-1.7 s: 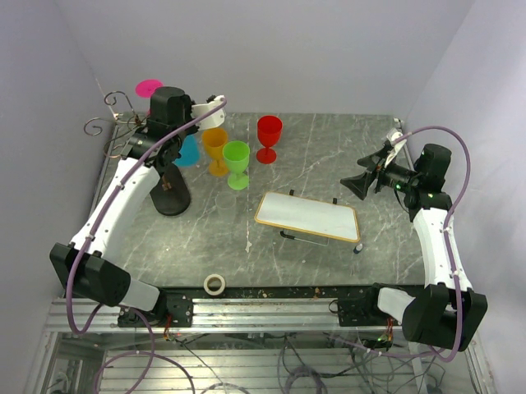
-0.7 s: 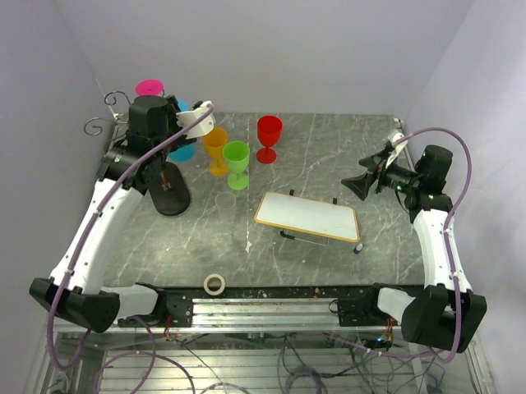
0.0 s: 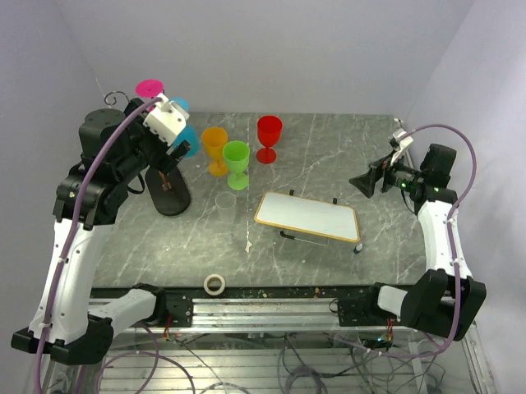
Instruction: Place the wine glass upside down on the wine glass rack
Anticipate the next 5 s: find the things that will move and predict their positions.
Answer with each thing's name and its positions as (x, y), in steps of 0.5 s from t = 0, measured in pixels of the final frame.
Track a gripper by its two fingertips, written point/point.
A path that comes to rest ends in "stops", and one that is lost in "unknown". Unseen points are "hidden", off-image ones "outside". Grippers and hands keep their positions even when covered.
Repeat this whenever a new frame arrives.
green wine glass: (237, 163) (237, 163) (237, 163) (237, 163) (237, 163) (237, 164) (239, 165) (245, 152) (255, 120) (263, 110) (264, 106)
robot's left gripper: (149, 119)/(178, 144) (141, 122)/(174, 139) (133, 123)/(166, 136) (129, 130)/(160, 141) (127, 130)/(157, 141) (127, 131)/(158, 142) (128, 132)/(158, 143) (130, 135)/(160, 145) (128, 134)/(158, 141) (125, 125)/(155, 133) (150, 109)/(174, 116)
robot's right gripper: (350, 179)/(369, 165) (342, 156)/(363, 139) (280, 145)/(296, 128) (245, 141)/(258, 131) (243, 143)/(251, 137) (243, 147)/(247, 144) (245, 149)/(247, 148) (253, 142)/(254, 141) (266, 99)/(267, 98) (281, 92)/(283, 91) (308, 85)/(309, 84)

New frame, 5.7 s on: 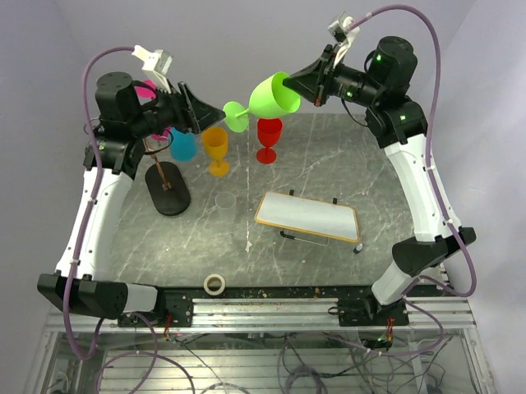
green wine glass: (266, 100) (265, 103) (265, 106) (240, 105) (173, 78) (81, 62) (55, 77) (79, 93) (98, 110) (112, 124) (123, 123)
robot's left gripper: (212, 110)/(225, 114) (224, 119)/(231, 119) (230, 120)/(230, 120) (207, 111)/(207, 111) (126, 76)/(126, 76) (23, 62)/(23, 62) outside (52, 73)/(52, 73) (89, 89)/(89, 89) (97, 94)/(97, 94) (114, 92)/(114, 92)
robot's right gripper: (284, 80)/(284, 80) (281, 83)/(282, 82) (281, 85)/(282, 84) (282, 98)/(294, 79) (314, 114)/(334, 94) (321, 171)/(336, 155) (321, 171)/(334, 154) (320, 172)/(333, 155) (319, 174)/(332, 156) stops

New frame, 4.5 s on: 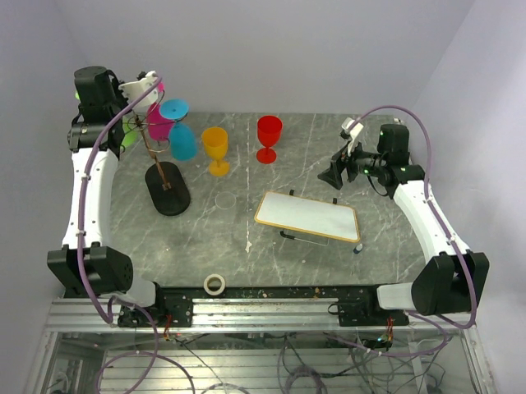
green wine glass: (113, 125) (123, 123) (131, 121) (123, 111) (122, 113) (123, 119) (123, 122) (122, 123) stops
robot's left gripper: (97, 94)/(97, 94) (115, 92)/(115, 92) (122, 92)/(122, 92) (112, 84)/(112, 84) (111, 88)/(111, 89) (112, 94)/(112, 95) (111, 96)/(113, 100) (109, 96)/(115, 106) (103, 98)/(114, 115) (91, 94)/(108, 115) (69, 94)/(103, 111)
robot's right gripper: (318, 175)/(331, 158) (318, 177)/(331, 160) (318, 177)/(330, 160) (318, 177)/(331, 160) (318, 177)/(332, 160) (318, 177)/(331, 160) (318, 177)/(331, 160) (318, 177)/(331, 160) (318, 178)/(331, 161) (318, 178)/(331, 161) (310, 166)/(326, 149)

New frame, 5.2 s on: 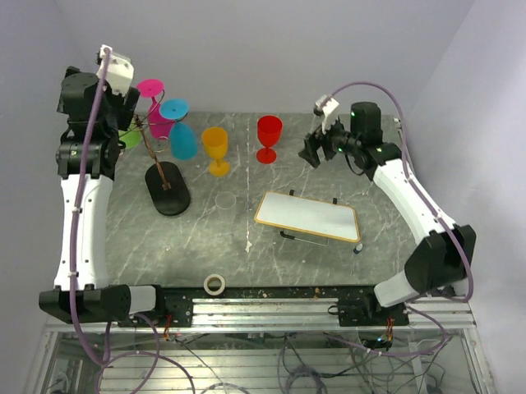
red wine glass: (269, 138) (269, 138) (269, 140) (271, 141) (295, 118) (317, 93) (313, 99) (304, 109) (300, 115) (301, 118) (297, 122)
robot's left gripper: (75, 93)/(114, 105) (107, 95)/(145, 105) (118, 100)/(154, 111) (119, 101)/(154, 112) (120, 102)/(155, 114) (139, 92)/(171, 105) (203, 104)/(226, 120) (246, 115)/(262, 126) (255, 131)/(265, 133) (263, 134)/(265, 134) (259, 129)/(259, 129)
robot's right gripper: (299, 153)/(316, 136) (281, 125)/(296, 117) (273, 127)/(285, 123) (279, 129)/(282, 129) (295, 113)/(296, 113) (344, 75)/(345, 74) (327, 85)/(328, 84) (317, 90)/(317, 89) (312, 95)/(313, 94) (313, 96)/(313, 95) (314, 104)/(318, 94)

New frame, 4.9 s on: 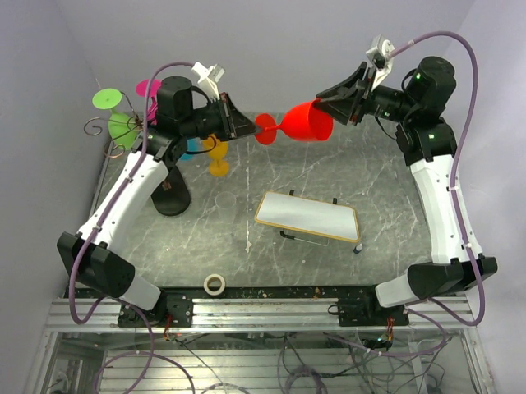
red wine glass: (300, 122) (260, 117) (202, 127) (135, 170) (106, 192) (89, 168) (99, 157) (112, 148) (115, 145) (110, 145) (108, 146)
robot's left gripper: (261, 130)/(261, 130) (224, 114)/(224, 114) (144, 112)/(144, 112) (96, 157)/(96, 157) (73, 178)/(73, 178) (65, 150)/(65, 150) (78, 136)/(78, 136) (90, 126)/(90, 126) (97, 120)/(97, 120) (96, 121)/(96, 121) (87, 123)/(87, 123)
robot's right gripper: (314, 102)/(316, 95) (325, 111)/(335, 88) (326, 142)/(340, 124) (322, 173)/(334, 156) stops

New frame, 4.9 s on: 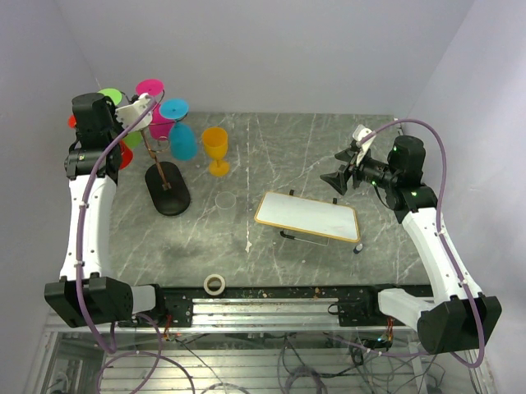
red wine glass: (107, 145) (115, 149) (121, 150) (120, 153) (114, 154) (106, 153) stops
robot's left gripper: (88, 123)/(88, 123) (91, 126)/(91, 126) (98, 127)/(98, 127) (103, 131)/(104, 132) (102, 132)/(107, 138) (90, 126)/(104, 141) (84, 120)/(124, 129) (109, 126)/(148, 135) (124, 139)/(160, 151) (130, 143)/(164, 156) (131, 144)/(165, 157)
robot's right gripper: (321, 175)/(334, 156) (321, 175)/(334, 156) (321, 175)/(334, 156) (321, 175)/(334, 156) (320, 179)/(333, 160) (320, 179)/(333, 160) (320, 171)/(335, 154) (284, 141)/(301, 127) (233, 131)/(249, 120) (219, 140)/(234, 132) (229, 141)/(234, 138)

